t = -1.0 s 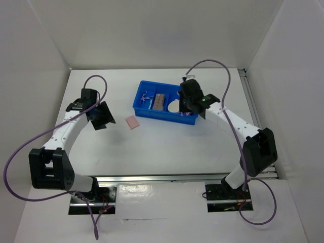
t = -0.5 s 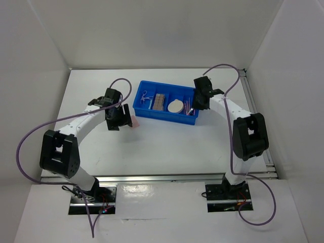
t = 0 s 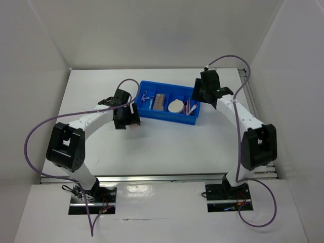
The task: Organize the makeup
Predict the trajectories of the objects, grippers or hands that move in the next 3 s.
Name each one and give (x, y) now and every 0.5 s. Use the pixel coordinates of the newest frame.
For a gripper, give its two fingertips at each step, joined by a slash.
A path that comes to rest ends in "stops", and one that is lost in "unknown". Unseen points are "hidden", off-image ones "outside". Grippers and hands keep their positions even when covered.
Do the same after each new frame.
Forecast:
pink rectangular makeup compact: (132, 122) (132, 122) (134, 122) (144, 107) (157, 94) (160, 100) (160, 99)
left gripper: (139, 125)/(123, 129) (141, 122)/(126, 127) (140, 121)/(128, 125) (150, 108)/(138, 111) (162, 95)/(150, 96) (166, 95)/(154, 98) (158, 70)/(160, 92)
right gripper: (193, 99)/(201, 101) (199, 99)/(207, 101) (199, 102)/(208, 105) (201, 104)/(210, 107) (203, 106)/(213, 109) stops

